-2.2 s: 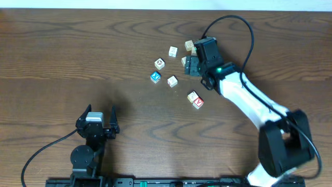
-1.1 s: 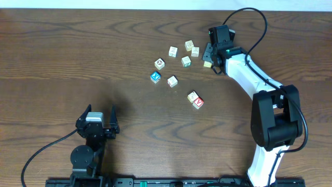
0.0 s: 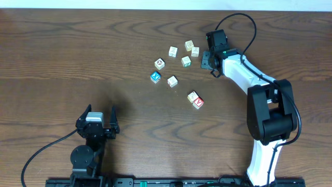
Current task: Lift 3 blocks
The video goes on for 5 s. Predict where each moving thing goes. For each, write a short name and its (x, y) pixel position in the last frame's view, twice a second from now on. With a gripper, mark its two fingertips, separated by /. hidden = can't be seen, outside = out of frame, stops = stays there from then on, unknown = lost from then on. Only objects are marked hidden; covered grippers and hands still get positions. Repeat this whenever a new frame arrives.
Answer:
robot's right gripper: (209, 61)/(215, 62) (212, 68)/(216, 68) (211, 80)/(216, 81) (236, 88)/(242, 90) (215, 117)/(219, 119) (207, 110)/(211, 113) (205, 107)/(209, 110) (204, 106)/(210, 111) (203, 105)/(210, 110) (202, 105)/(211, 111) (201, 107)/(212, 114)

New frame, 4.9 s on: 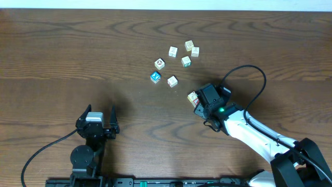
robot's right gripper: (200, 106)/(211, 113) (201, 108)/(212, 114) (203, 110)/(217, 117) (214, 115)/(224, 119) (219, 121)/(219, 121) (210, 123)/(210, 123) (205, 121)/(205, 121) (207, 120)/(207, 120) (206, 117)/(206, 117) (207, 116)/(207, 116) (207, 119)/(207, 119)

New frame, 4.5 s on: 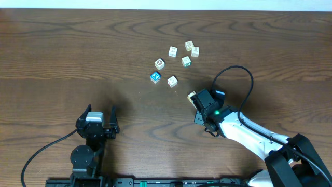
robot's left gripper: (91, 106)/(113, 107) (91, 106)/(113, 107) (91, 106)/(113, 107) (91, 106)/(113, 107) (91, 106)/(113, 107) (91, 106)/(113, 107) (91, 106)/(113, 107) (91, 106)/(113, 107) (94, 106)/(115, 107) (106, 94)/(126, 98) (126, 87)/(142, 88)
robot's right gripper: (207, 116)/(207, 116) (207, 119)/(207, 119) (199, 120)/(199, 120) (200, 116)/(200, 116) (201, 115)/(201, 115) (199, 113)/(199, 113) (197, 111)/(197, 111) (189, 116)/(189, 116) (228, 120)/(229, 120) (240, 125)/(240, 126) (244, 129)/(246, 129)

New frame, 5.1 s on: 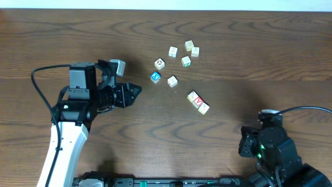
robot's left gripper: (131, 88)/(140, 89) (140, 90)/(141, 90) (158, 91)/(159, 91) (166, 79)/(166, 80) (172, 89)/(173, 89) (178, 87)/(179, 87) (180, 84)/(181, 85) (183, 88)/(184, 89) (191, 93)/(191, 93) (188, 97)/(189, 98) (189, 99)/(189, 99)
robot's right gripper: (243, 128)/(245, 128) (235, 125)/(235, 125) (223, 116)/(223, 116) (214, 116)/(214, 116) (214, 122)/(214, 122) (214, 121)/(214, 121) (209, 115)/(209, 115) (208, 113)/(208, 113) (207, 113)/(207, 113) (209, 112)/(209, 112) (215, 110)/(215, 110)

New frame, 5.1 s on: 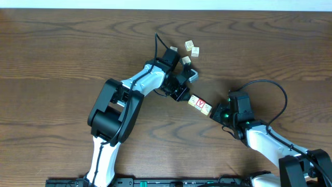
cream block with yellow side: (206, 109) (206, 108) (206, 107) (207, 107) (207, 107) (207, 106) (206, 102) (205, 97) stops
red V letter block: (200, 104) (199, 104) (199, 104) (200, 104) (200, 104) (200, 103) (199, 101) (198, 98) stops
robot's left gripper: (189, 99)/(189, 99) (188, 99)/(189, 99) (187, 101)/(188, 101) (187, 103)/(187, 103) (187, 102)/(187, 103) (187, 102)/(187, 102) (186, 102)/(186, 102) (185, 102)/(186, 102) (185, 101)/(185, 101) (179, 92)/(180, 92) (175, 87)/(175, 87)
robot's right gripper: (214, 111)/(214, 111) (211, 108)/(211, 108) (212, 108)/(212, 108) (215, 106)/(215, 106) (212, 110)/(212, 110) (211, 106)/(211, 106) (210, 104)/(210, 104) (210, 100)/(210, 100) (210, 101)/(210, 101) (211, 101)/(211, 101) (232, 107)/(232, 107)

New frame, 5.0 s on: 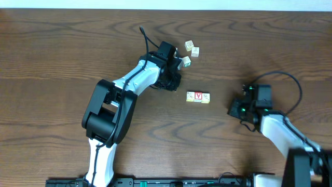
robot's left gripper: (175, 87)/(175, 87) (176, 76)/(177, 76) (142, 87)/(143, 87) (102, 111)/(103, 110) (132, 88)/(132, 88) (129, 98)/(129, 99) (127, 98)/(127, 98) (132, 93)/(133, 93) (155, 94)/(156, 94) (162, 94)/(163, 94) (165, 95)/(165, 95)
robot's right gripper: (232, 107)/(232, 107) (239, 111)/(239, 111) (249, 109)/(249, 109) (256, 98)/(256, 98) (262, 98)/(262, 98) (253, 108)/(253, 108) (273, 106)/(273, 106) (275, 103)/(275, 103) (250, 94)/(250, 94) (230, 93)/(230, 93) (228, 94)/(228, 94)

